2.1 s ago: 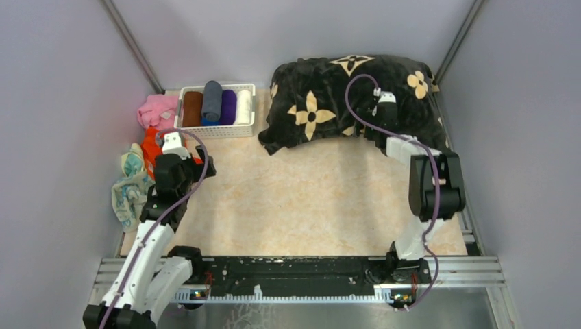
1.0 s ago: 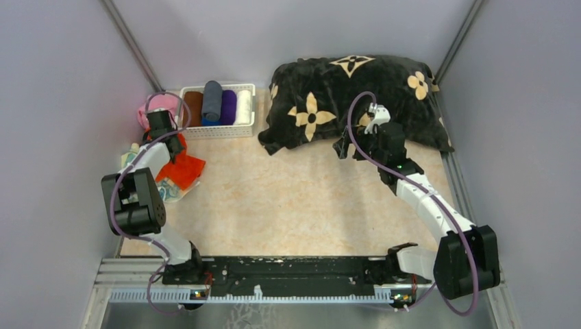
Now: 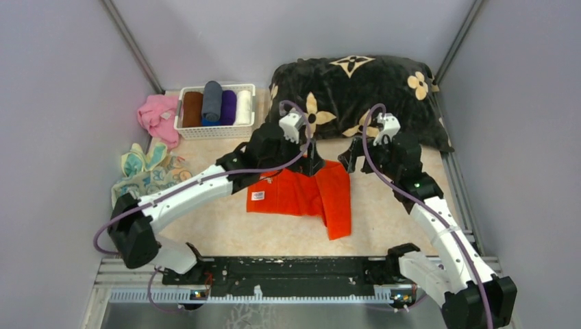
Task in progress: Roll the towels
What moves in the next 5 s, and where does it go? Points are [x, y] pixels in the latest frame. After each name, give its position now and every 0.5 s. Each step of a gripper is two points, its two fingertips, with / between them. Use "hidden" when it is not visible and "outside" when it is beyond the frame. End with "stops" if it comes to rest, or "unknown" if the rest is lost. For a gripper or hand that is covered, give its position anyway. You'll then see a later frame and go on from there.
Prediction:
robot's left gripper: [303, 154]/[324, 162] [247, 177]/[269, 177] [251, 178]/[267, 177] [259, 185]/[274, 185] [251, 195]/[267, 194] [247, 196]/[264, 195] [239, 196]/[257, 194] [224, 165]/[240, 163] [227, 164]/[236, 164] [230, 162]/[235, 163] [236, 162]/[236, 162]
robot's right gripper: [339, 156]/[363, 152] [322, 183]/[345, 175] [318, 184]/[328, 180] [315, 186]/[321, 184] [329, 182]/[329, 181] [374, 159]/[388, 160] [356, 162]/[375, 163] [362, 155]/[377, 156] [359, 152]/[374, 152] stops

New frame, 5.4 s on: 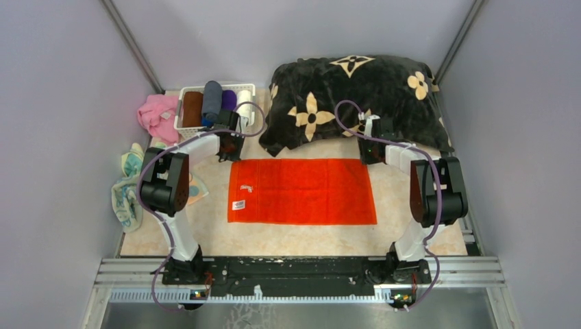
orange towel: [302, 192] [303, 190] [303, 187] [304, 180] [305, 182] [305, 190] [305, 194] stops
robot's left gripper: [235, 161]/[235, 161] [235, 161]/[235, 161] [232, 161]/[232, 161] [230, 146]/[230, 146] [227, 159]/[227, 159] [227, 182]/[227, 182] [229, 193]/[229, 193] [230, 198]/[230, 198] [222, 197]/[232, 191] [222, 203]/[234, 196] [224, 207]/[236, 199]
robot's right gripper: [362, 161]/[369, 159] [360, 158]/[365, 157] [364, 156]/[365, 156] [369, 142]/[370, 141] [374, 157]/[375, 157] [377, 169]/[378, 169] [378, 184]/[378, 185] [379, 198]/[381, 200] [379, 193]/[389, 201] [372, 204]/[382, 211] [367, 208]/[375, 214]

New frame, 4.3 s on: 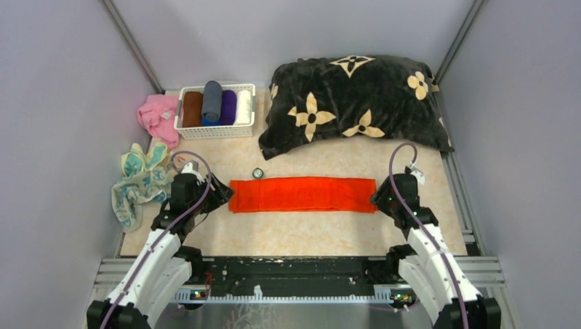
orange towel: [303, 195] [303, 195] [304, 195] [306, 195] [306, 195] [308, 193] [312, 193] [314, 193] [316, 194] stops
robot's left gripper: [221, 197]/[233, 190] [224, 207]/[236, 199] [224, 207]/[236, 199] [226, 207]/[236, 200] [233, 206]/[238, 203] [235, 205]/[235, 205] [237, 201]/[237, 201] [245, 207]/[245, 207] stops
robot's right gripper: [373, 197]/[383, 203] [368, 207]/[376, 213] [369, 207]/[374, 211] [375, 207]/[376, 208] [376, 205]/[376, 206] [380, 198]/[381, 199] [384, 193]/[385, 194] [385, 203]/[386, 204] [387, 200]/[388, 201] [390, 202]/[391, 203] [389, 210]/[390, 210]

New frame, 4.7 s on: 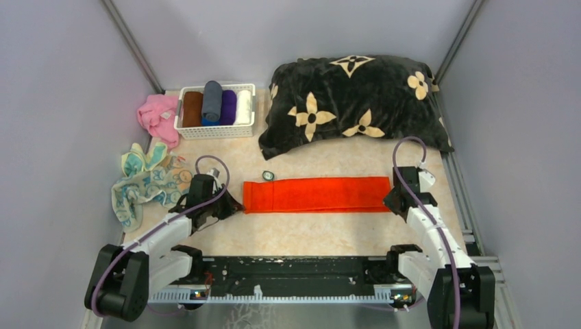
robot's left gripper: [243, 207]/[243, 207] [240, 207]/[243, 205] [239, 179]/[246, 176] [261, 181]/[262, 181] [250, 182]/[251, 181] [255, 172]/[260, 171] [253, 184]/[257, 183] [246, 183]/[256, 180] [234, 177]/[250, 173] [227, 181]/[244, 176] [239, 186]/[253, 181]
robot's right gripper: [391, 204]/[391, 205] [385, 205]/[392, 212] [383, 179]/[396, 188] [376, 172]/[388, 180] [376, 171]/[386, 178] [371, 165]/[382, 171] [369, 176]/[379, 182] [375, 172]/[387, 176] [375, 186]/[385, 189] [380, 187]/[380, 187] [390, 169]/[391, 169]

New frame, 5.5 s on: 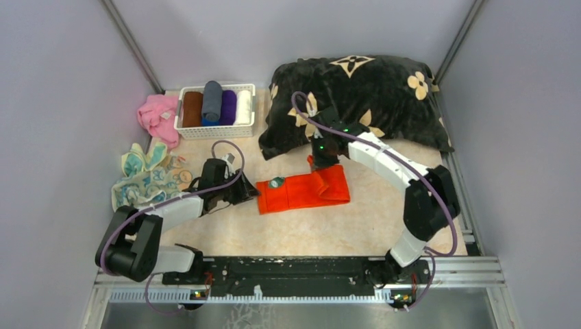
orange towel: [307, 189] [297, 190] [295, 191] [294, 192] [294, 192] [293, 192] [290, 192] [287, 192] [286, 191] [284, 191] [282, 194]
robot's left gripper: [253, 196]/[260, 193] [258, 197]/[259, 196] [259, 198]/[260, 197] [259, 198]/[260, 197] [254, 199]/[258, 197] [257, 181]/[264, 179] [259, 197]/[263, 195] [252, 187]/[258, 183] [255, 187]/[259, 184] [260, 171]/[268, 168] [243, 169]/[255, 166]
robot's right gripper: [314, 169]/[314, 169] [279, 180]/[280, 180] [270, 181]/[271, 181] [264, 188]/[265, 188] [258, 187]/[266, 187] [296, 168]/[306, 168] [312, 195]/[319, 197] [309, 181]/[316, 183] [305, 176]/[310, 178] [304, 201]/[311, 202] [309, 199]/[320, 196]

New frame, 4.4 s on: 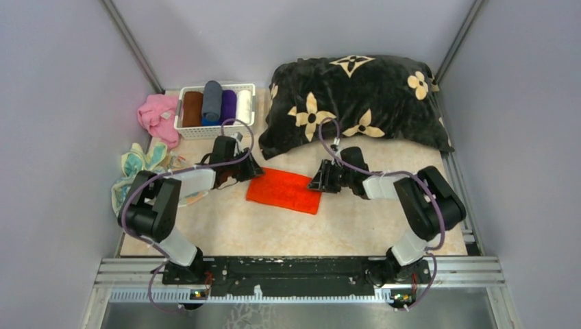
robot's left gripper: [257, 174]/[263, 172] [247, 163]/[259, 161] [244, 198]/[255, 194] [281, 173]/[291, 172] [266, 162]/[278, 160] [232, 182]/[248, 174] [225, 198]/[242, 186] [231, 206]/[248, 194] [236, 210]/[251, 197] [246, 215]/[257, 203] [251, 207]/[252, 207]
robot's right gripper: [307, 188]/[314, 190] [310, 205]/[320, 203] [309, 204]/[319, 200] [293, 230]/[303, 225] [300, 220]/[310, 213] [284, 232]/[292, 225] [269, 224]/[278, 215] [269, 228]/[276, 218] [273, 220]/[273, 219] [269, 220]/[269, 219] [266, 223]/[266, 223]

